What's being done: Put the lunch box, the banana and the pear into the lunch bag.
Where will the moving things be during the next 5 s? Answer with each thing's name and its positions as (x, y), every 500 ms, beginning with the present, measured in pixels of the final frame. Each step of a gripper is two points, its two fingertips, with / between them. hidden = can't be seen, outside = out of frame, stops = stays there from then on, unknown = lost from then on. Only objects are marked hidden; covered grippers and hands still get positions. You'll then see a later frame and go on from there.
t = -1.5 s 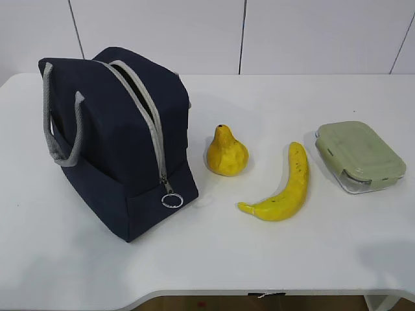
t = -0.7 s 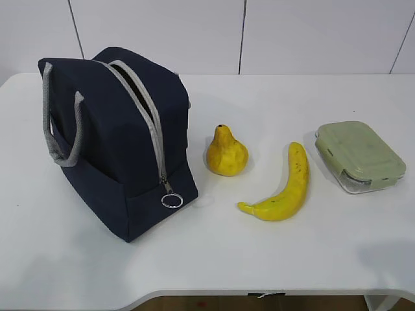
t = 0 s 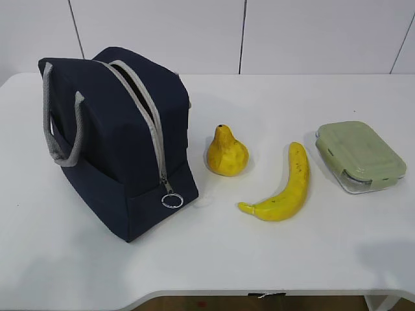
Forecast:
robot's right gripper: outside outside outside outside outside outside (398, 104)/(408, 121) (385, 124)/(395, 142) (378, 128)/(388, 148) (378, 128)/(387, 149) (373, 128)/(382, 149)

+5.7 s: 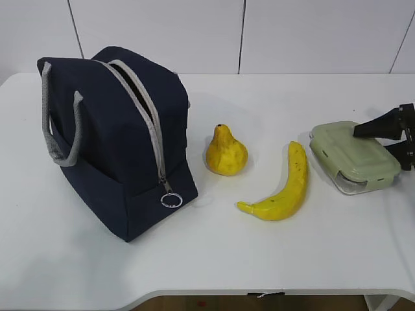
green-lidded lunch box: (355, 157) (349, 155) (345, 153) (345, 152) (345, 151) (346, 148) (350, 140) (354, 133) (355, 127) stops
robot's left gripper: outside outside outside outside outside outside outside outside outside (18, 136)/(40, 108) (53, 95)/(74, 69)
robot's right gripper: (357, 132)/(367, 152) (358, 136)/(366, 151) (358, 136)/(364, 150) (358, 136)/(364, 149) (359, 134)/(364, 147) (360, 133)/(366, 147) (364, 125)/(370, 139) (368, 114)/(375, 128) (370, 109)/(376, 124) stops

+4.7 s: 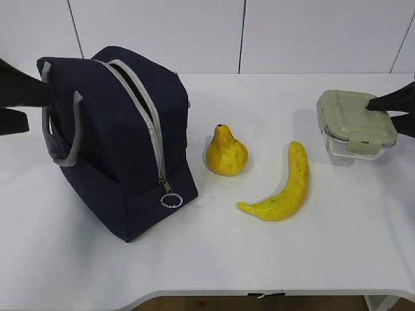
navy lunch bag: (119, 141) (119, 141) (122, 143) (138, 142) (145, 143) (145, 142) (146, 142) (147, 141) (149, 140) (147, 139) (140, 139)
green-lidded lunch box: (357, 124) (357, 126) (357, 126) (336, 96) (292, 53) (241, 16) (185, 35) (163, 62) (161, 89) (155, 110) (149, 132)
robot's left gripper: (33, 114)/(54, 88) (79, 95)/(101, 72) (97, 101)/(112, 85) (109, 92)/(109, 92) (110, 91)/(110, 90) (109, 89)/(109, 89) (109, 88)/(109, 88) (110, 86)/(110, 85) (110, 85)/(111, 85) (111, 81)/(112, 80) (112, 80)/(112, 79)
robot's right gripper: (371, 106)/(377, 121) (371, 107)/(377, 122) (371, 107)/(377, 121) (345, 80)/(352, 95) (306, 29)/(314, 45) outside outside/(202, 9) (170, 36)/(190, 48) (150, 55)/(172, 55) (143, 78)/(162, 73) (128, 102)/(147, 97)

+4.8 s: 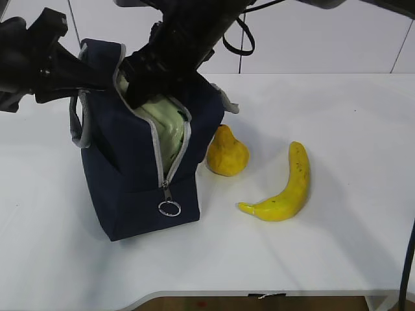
navy lunch bag: (143, 139) (135, 140) (133, 141) (133, 142) (132, 143) (132, 143) (130, 144) (128, 145) stops
green-lidded lunch box: (151, 124) (144, 148) (142, 156) (142, 160) (142, 160) (141, 161) (141, 161) (138, 162) stops
robot's left gripper: (112, 80)/(112, 79) (111, 79)/(111, 79) (109, 84)/(110, 83) (110, 88)/(111, 87) (110, 88)/(111, 88) (110, 90)/(110, 89) (110, 91)/(110, 91) (109, 95)/(109, 94) (107, 99)/(107, 99) stops
robot's right gripper: (133, 97)/(152, 91) (120, 116)/(139, 112) (116, 117)/(138, 112) (133, 94)/(154, 85) (155, 36)/(180, 27) (239, 58)/(264, 51) (291, 102)/(320, 97) (297, 156)/(327, 159) (286, 158)/(325, 167) (277, 169)/(313, 178) (277, 172)/(313, 180)

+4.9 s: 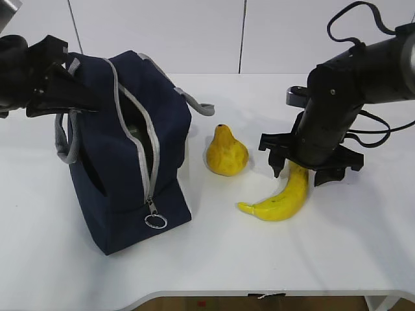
yellow banana: (285, 190) (285, 189) (283, 180) (277, 144) (272, 108) (233, 86) (177, 70) (136, 62) (134, 79) (137, 114) (139, 142)
robot's right gripper: (277, 172)/(313, 179) (282, 175)/(308, 180) (287, 175)/(306, 179) (293, 157)/(313, 160) (284, 95)/(304, 95) (217, 48)/(235, 53) (144, 13)/(158, 17) (116, 55)/(131, 50) (121, 68)/(137, 63) (126, 116)/(141, 110) (125, 125)/(140, 119)

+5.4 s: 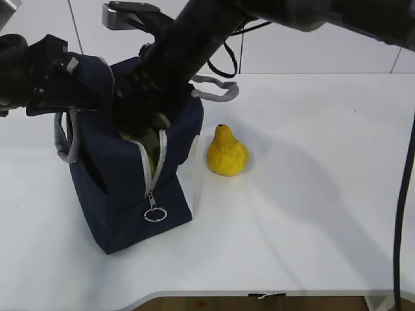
robot's right gripper: (116, 119)/(140, 109) (116, 79)/(139, 67) (150, 74)/(170, 56) (175, 26)/(200, 13) (218, 49)/(242, 44) (228, 105)/(250, 98) (225, 132)/(244, 119) (223, 126)/(245, 114) (218, 143)/(235, 131) (214, 134)/(230, 123) (209, 129)/(226, 119)

